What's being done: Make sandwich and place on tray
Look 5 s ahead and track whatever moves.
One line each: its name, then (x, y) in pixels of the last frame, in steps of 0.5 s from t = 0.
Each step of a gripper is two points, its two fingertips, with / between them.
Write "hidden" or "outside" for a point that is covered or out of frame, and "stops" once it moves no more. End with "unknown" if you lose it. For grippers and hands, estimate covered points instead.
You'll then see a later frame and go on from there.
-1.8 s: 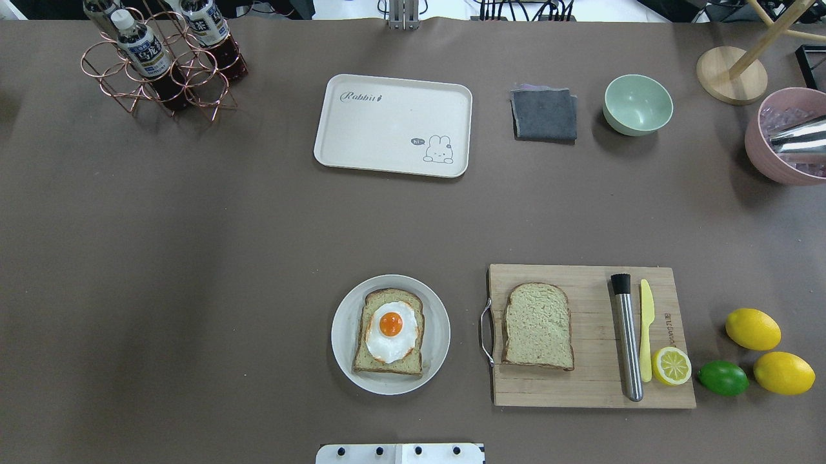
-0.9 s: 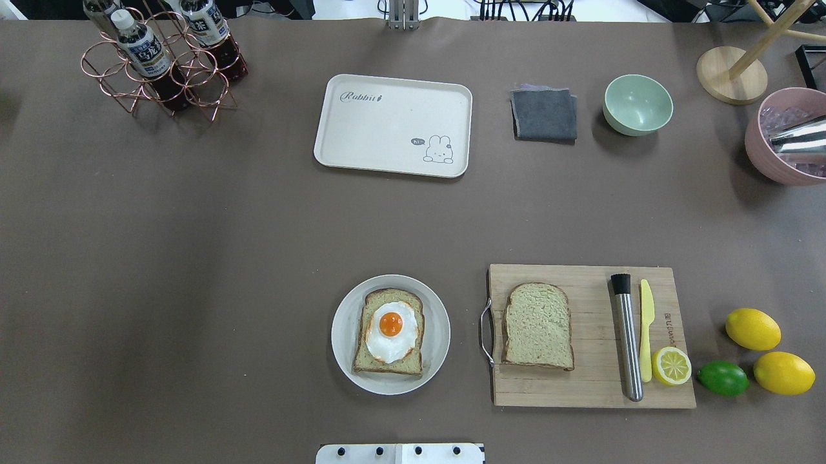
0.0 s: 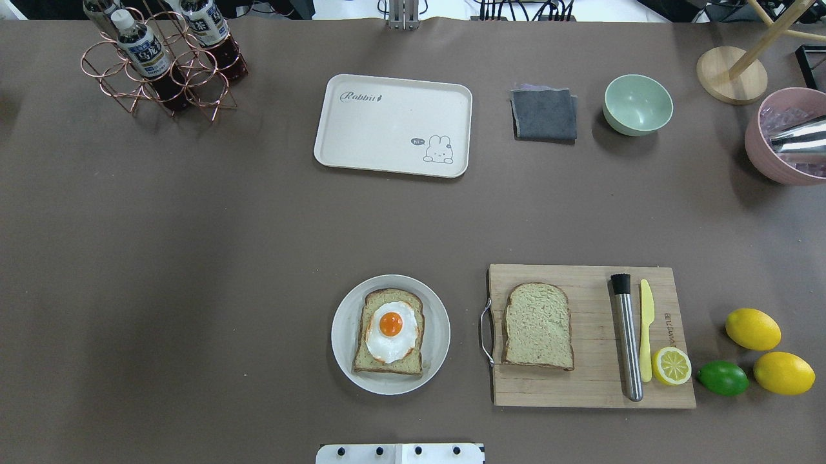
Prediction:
robot's left gripper: outside outside outside outside outside/(41, 98) (134, 128)/(179, 127) (210, 164)/(256, 157) (242, 186)/(288, 181) stops
robot's right gripper: outside outside outside outside outside (760, 169)/(809, 175) (663, 196)/(710, 207) (592, 238)/(639, 250) (559, 282)/(605, 293) (552, 303)/(595, 312) (547, 307)/(583, 314)

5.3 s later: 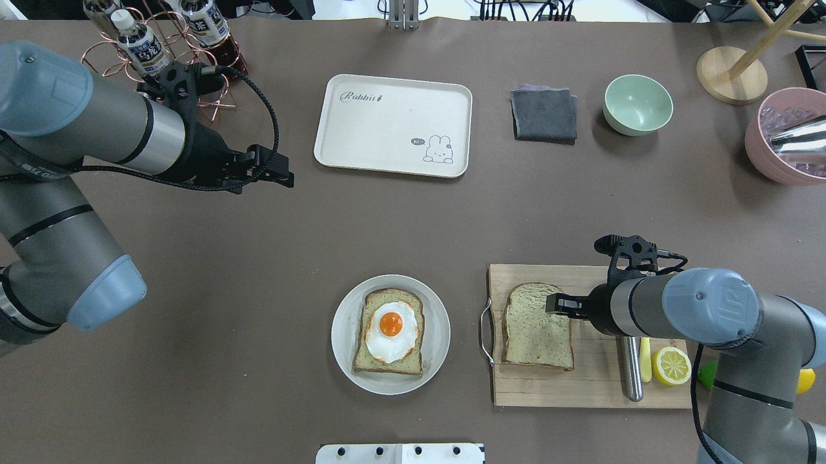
plain bread slice: (538, 327) (537, 325) (530, 319) (490, 321) (447, 325) (408, 328) (390, 334) (385, 335) (388, 332) stops
robot's right gripper: (546, 308)/(580, 314) (556, 310)/(565, 311) (554, 305)/(557, 306) (531, 281)/(534, 281) (483, 279)/(485, 280) (434, 314)/(436, 314) (415, 320)/(417, 320) (408, 317)/(410, 318) (412, 315)/(414, 315) (411, 312)/(417, 312) (390, 292)/(430, 298)

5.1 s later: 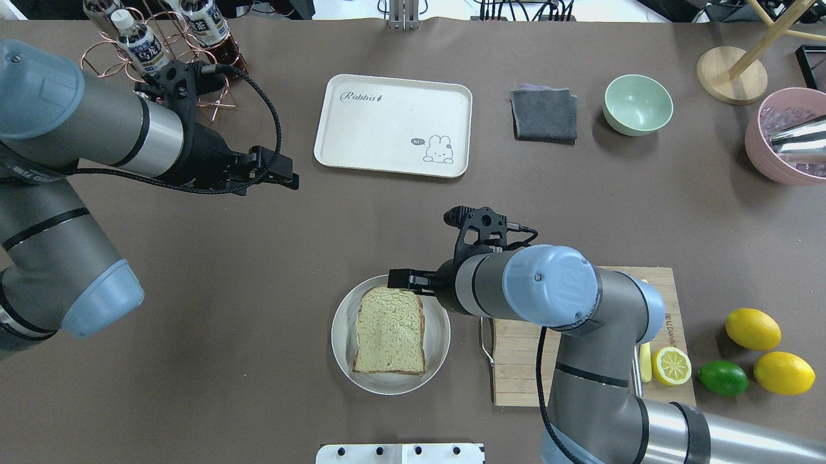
plain bread slice: (390, 330) (390, 330) (390, 330) (390, 330) (390, 330) (390, 330) (390, 330) (390, 329) (391, 328) (392, 326) (381, 257)
round white plate: (391, 334) (391, 334) (391, 334) (391, 334) (391, 334) (391, 334) (391, 334) (391, 333) (393, 332) (394, 330) (381, 263)
bread slice with egg topping: (390, 334) (390, 334) (390, 334) (390, 334) (390, 334) (390, 334) (390, 334) (390, 333) (391, 332) (392, 330) (380, 262)
robot's left gripper: (247, 188)/(294, 183) (251, 201)/(299, 197) (259, 220)/(307, 216) (282, 254)/(329, 253) (295, 282)/(343, 283) (306, 311)/(351, 314) (321, 320)/(347, 322) (324, 321)/(343, 323) (330, 323)/(341, 324) (336, 318)/(337, 318) (320, 264)/(321, 264)
robot's right gripper: (394, 284)/(441, 291) (466, 239)/(517, 248) (608, 203)/(660, 200) (781, 212)/outside outside outside outside outside outside stops

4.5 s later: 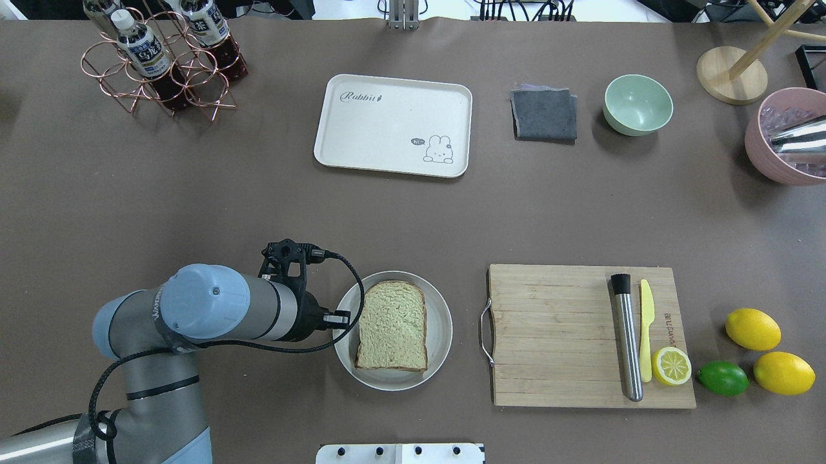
plain bread slice: (392, 326) (380, 255) (372, 184) (382, 117) (396, 99) (401, 102) (403, 112) stops
round white plate: (394, 330) (380, 261) (371, 192) (381, 126) (393, 107) (397, 109) (400, 117) stops
bread slice with egg topping: (392, 330) (379, 260) (371, 191) (382, 126) (394, 107) (400, 110) (402, 118) stops
robot's left gripper: (336, 317)/(337, 317) (319, 262)/(320, 262) (314, 185)/(314, 185) (327, 126)/(328, 126) (342, 105)/(343, 105) (348, 109)/(349, 109) (350, 117)/(355, 116) (337, 115)/(369, 110) (310, 127)/(352, 121) (237, 168)/(282, 162) (81, 181)/(127, 187)

